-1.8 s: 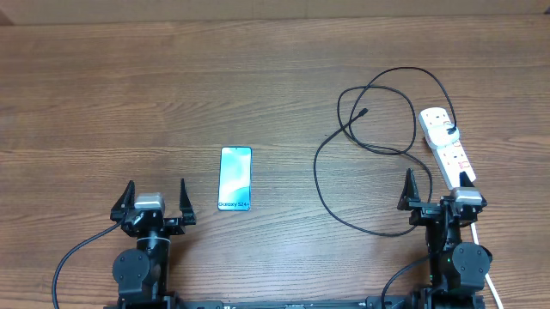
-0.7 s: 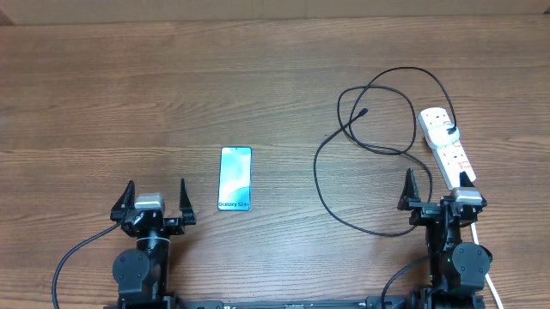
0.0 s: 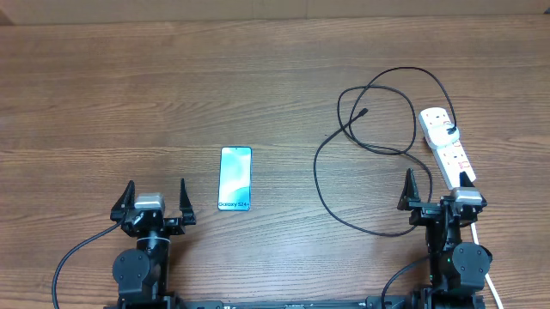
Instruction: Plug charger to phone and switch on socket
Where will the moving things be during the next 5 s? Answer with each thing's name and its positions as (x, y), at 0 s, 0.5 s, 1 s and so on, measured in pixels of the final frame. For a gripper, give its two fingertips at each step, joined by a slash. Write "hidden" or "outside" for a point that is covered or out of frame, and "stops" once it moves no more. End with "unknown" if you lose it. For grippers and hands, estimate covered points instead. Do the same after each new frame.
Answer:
robot's left gripper: (133, 183)/(181, 181) (134, 180)/(181, 178) (133, 134)/(186, 141) (204, 116)/(252, 126) (214, 141)/(256, 142) (215, 162)/(255, 162) (215, 178)/(253, 178) (215, 180)/(251, 181) (216, 183)/(251, 183) (216, 188)/(254, 189) (221, 183)/(252, 185)

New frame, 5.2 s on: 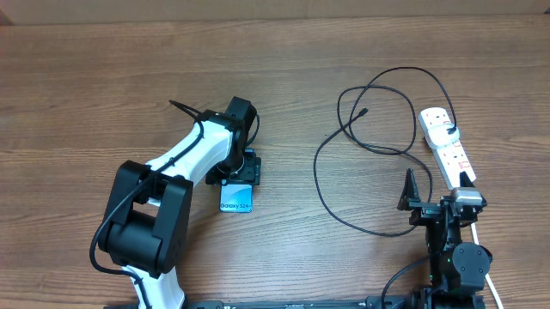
Galaxy smartphone: (237, 180) (237, 179) (237, 179) (235, 179) (235, 179) (248, 179) (271, 179) (282, 167) (287, 161) stops
robot's left gripper: (222, 183)/(251, 183) (216, 183)/(254, 181) (215, 184)/(253, 182) (216, 184)/(252, 182) (220, 183)/(248, 182) (236, 183)/(263, 178) (263, 187)/(283, 174) (279, 175)/(289, 155) (283, 171)/(290, 149) stops

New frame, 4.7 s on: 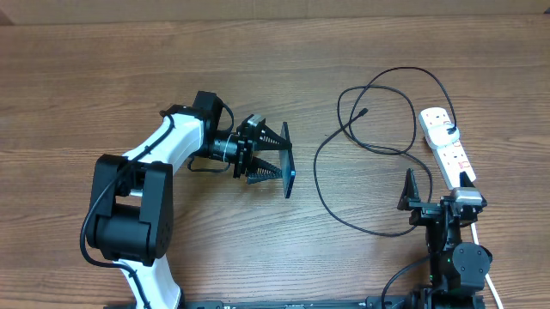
Galaxy smartphone: (287, 160) (287, 159) (288, 159) (288, 157) (288, 157) (288, 156) (288, 156) (287, 159) (286, 163) (302, 161) (338, 151)
robot's left gripper: (284, 171)/(290, 147) (285, 170)/(290, 145) (285, 170)/(290, 145) (285, 168)/(290, 144) (286, 167)/(290, 143) (286, 167)/(290, 143) (286, 167)/(290, 143) (285, 167)/(290, 142) (285, 166)/(289, 140) (285, 160)/(290, 132) (224, 149)/(239, 125)
robot's right gripper: (412, 171)/(460, 173) (400, 172)/(447, 170) (366, 196)/(385, 183) (380, 187)/(410, 189) (307, 204)/(340, 191) (265, 174)/(308, 166) (280, 165)/(298, 162) (288, 163)/(291, 163) (290, 162)/(291, 162) (297, 155)/(297, 155) (344, 158)/(344, 158)

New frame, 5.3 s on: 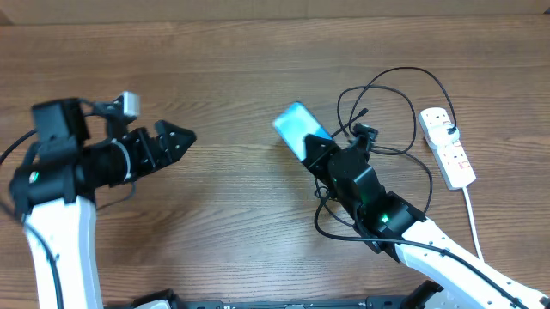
Galaxy smartphone: (306, 137) (299, 136) (283, 135) (258, 137) (246, 143) (244, 148) (245, 147) (243, 145) (242, 143) (242, 140) (252, 139)
robot's left gripper: (165, 152)/(193, 136) (150, 154)/(171, 140) (206, 155)/(213, 140) (219, 150)/(222, 129) (233, 145)/(235, 131) (233, 142)/(234, 135) (236, 142)/(236, 135) (241, 141)/(241, 138) (236, 139)/(236, 138) (222, 137)/(222, 136) (264, 131)/(264, 130)
robot's right gripper: (309, 140)/(309, 140) (294, 147)/(294, 147) (287, 133)/(287, 133) (266, 135)/(266, 135) (254, 148)/(254, 148) (253, 152)/(253, 152) (254, 151)/(254, 151) (255, 149)/(256, 149) (261, 149)/(267, 160) (297, 144)/(323, 159) (360, 103)/(375, 114)

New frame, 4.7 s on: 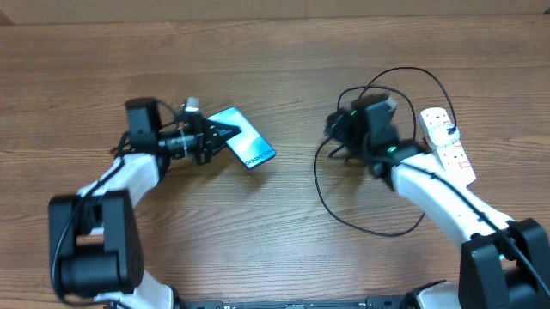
Galaxy smartphone: (242, 138) (261, 139) (268, 140) (268, 140) (267, 137) (259, 125) (254, 118) (235, 113) (216, 110) (218, 111) (230, 114)
black charger cable: (381, 148) (381, 148) (381, 148) (382, 149) (384, 151) (380, 155) (377, 156) (376, 156) (376, 156) (376, 157) (372, 163)
robot's left gripper: (240, 131)/(240, 130) (267, 130)/(267, 130) (267, 131)/(267, 131) (267, 131)/(267, 131) (267, 129)/(267, 128) (263, 119)/(263, 118) (255, 108)/(255, 108) (214, 99)/(214, 99) stops
robot's right gripper: (333, 119)/(355, 134) (357, 108)/(371, 117) (358, 113)/(365, 119) (358, 119)/(362, 122) (361, 130)/(361, 130) (344, 156)/(344, 156) (292, 205)/(292, 205) (284, 164)/(302, 160) (290, 156)/(304, 154) (295, 159)/(296, 159) (304, 194)/(304, 194)

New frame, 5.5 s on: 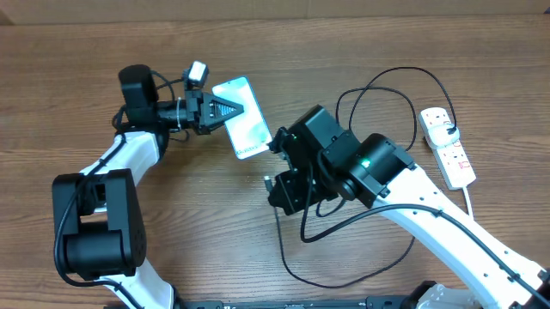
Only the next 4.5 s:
Galaxy smartphone: (242, 118) (246, 119) (250, 118) (254, 117) (255, 113) (256, 112) (256, 111) (256, 111) (261, 113) (261, 113)
robot's left gripper: (241, 109)/(241, 108) (250, 111)/(250, 111) (252, 108)/(252, 108) (252, 106)/(252, 106) (257, 104)/(256, 104) (257, 103)/(256, 103) (256, 103)/(256, 102) (257, 103)/(257, 102) (262, 105)/(262, 105) (262, 105)/(262, 105)
robot's right gripper: (274, 201)/(274, 201) (265, 196)/(265, 196) (271, 187)/(271, 187) (269, 184)/(269, 184) (274, 186)/(274, 186) (275, 183)/(275, 183) (285, 175)/(285, 175) (279, 177)/(279, 177) stops

